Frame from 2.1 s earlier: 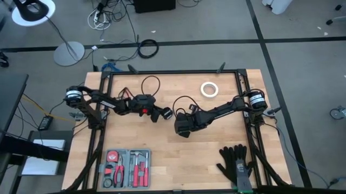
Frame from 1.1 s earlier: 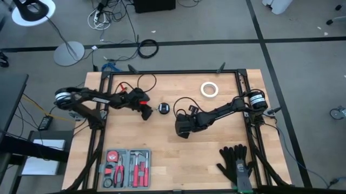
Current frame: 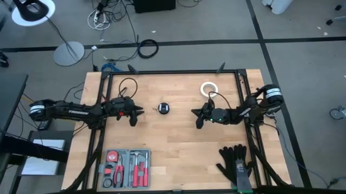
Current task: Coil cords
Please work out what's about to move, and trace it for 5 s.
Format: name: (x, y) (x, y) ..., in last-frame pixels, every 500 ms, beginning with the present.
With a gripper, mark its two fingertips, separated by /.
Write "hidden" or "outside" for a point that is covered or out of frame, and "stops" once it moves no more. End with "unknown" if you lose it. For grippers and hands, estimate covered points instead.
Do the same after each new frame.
robot's left gripper: (144, 109)/(145, 112) (142, 103)/(144, 106) (142, 103)/(144, 106) (142, 102)/(144, 106) (142, 102)/(144, 106) (144, 98)/(146, 102) (144, 93)/(145, 95) (143, 91)/(144, 93) (143, 91)/(145, 94) (142, 90)/(146, 96) (147, 89)/(153, 97)
robot's right gripper: (191, 111)/(192, 111) (191, 111)/(192, 111) (191, 111)/(191, 111) (175, 106)/(175, 105) (168, 99)/(170, 96) (171, 106)/(173, 103) (170, 110)/(171, 107) (170, 111)/(171, 107) (169, 111)/(171, 107) (168, 110)/(170, 107) (164, 107)/(165, 104)

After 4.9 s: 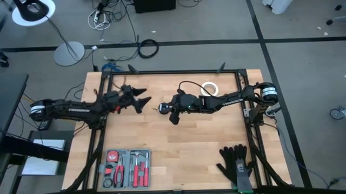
thin black cord: (155, 109) (155, 109) (155, 109) (155, 109) (155, 109) (155, 109) (155, 109) (156, 112) (159, 115) (161, 119) (165, 122)
robot's left gripper: (146, 90)/(151, 97) (152, 88)/(157, 98) (150, 91)/(155, 100) (150, 91)/(155, 100) (150, 90)/(155, 99) (150, 90)/(155, 99) (150, 90)/(155, 99) (150, 90)/(155, 99) (154, 96)/(159, 104) (159, 102)/(163, 110) (159, 102)/(163, 110)
robot's right gripper: (165, 108)/(166, 104) (165, 109)/(166, 106) (159, 114)/(160, 110) (155, 109)/(157, 105) (154, 109)/(154, 108) (154, 109)/(155, 108) (154, 109)/(155, 106) (156, 109)/(156, 109) (161, 119)/(161, 119) (161, 123)/(161, 123) (167, 132)/(167, 132)

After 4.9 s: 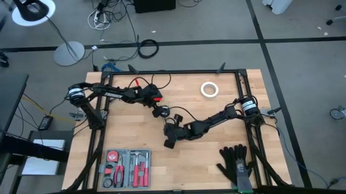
thin black cord: (164, 122) (172, 124) (180, 126) (188, 128) (191, 131) (193, 133) (193, 134) (194, 138) (194, 138) (191, 131) (196, 128)
robot's right gripper: (164, 129)/(164, 129) (186, 145)/(186, 145) (236, 162)/(236, 162) (203, 139)/(205, 139) (170, 121)/(173, 117) (167, 129)/(169, 126) (169, 128)/(169, 127) (191, 150)/(191, 150) (229, 158)/(229, 158) (180, 133)/(182, 129) (163, 122)/(165, 119)

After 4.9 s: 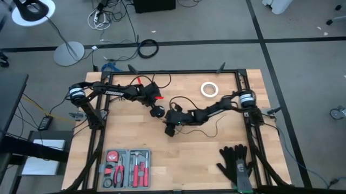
thin black cord: (196, 128) (196, 128) (196, 128) (197, 132) (198, 137) (199, 140) (199, 140) (200, 139) (204, 139) stops
robot's right gripper: (163, 122)/(164, 118) (166, 122)/(166, 122) (166, 123)/(166, 123) (191, 137)/(191, 137) (211, 139)/(212, 138) (166, 122)/(168, 117) (178, 127)/(178, 127) (220, 140)/(220, 140) (199, 138)/(199, 138) (171, 117)/(173, 113) (175, 125)/(176, 123)

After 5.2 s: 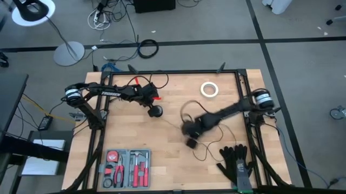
robot's right gripper: (192, 137)/(193, 137) (245, 163)/(245, 163) (192, 143)/(194, 140) (168, 123)/(169, 120) (183, 130)/(183, 130) (219, 146)/(219, 146) (173, 131)/(174, 129) (168, 124)/(170, 121) (187, 138)/(187, 138) (238, 144)/(238, 144) (174, 128)/(175, 125)

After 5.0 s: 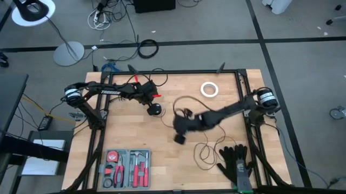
round black cord reel: (156, 109) (156, 109) (156, 109) (155, 109) (155, 108) (155, 108) (155, 109) (157, 111) (161, 115) (164, 118) (166, 118)
robot's left gripper: (151, 99)/(156, 108) (151, 100)/(156, 108) (151, 99)/(156, 108) (149, 98)/(155, 107) (149, 98)/(155, 107) (150, 97)/(155, 105) (149, 98)/(154, 107) (149, 98)/(154, 107) (160, 105)/(164, 115) (164, 108)/(167, 117) (165, 109)/(168, 119)
robot's right gripper: (174, 128)/(175, 125) (166, 114)/(167, 109) (165, 111)/(165, 111) (199, 144)/(199, 144) (231, 153)/(232, 152) (177, 131)/(179, 126) (160, 123)/(162, 119) (184, 129)/(184, 129) (176, 126)/(176, 126) (174, 128)/(174, 128) (172, 129)/(172, 129)

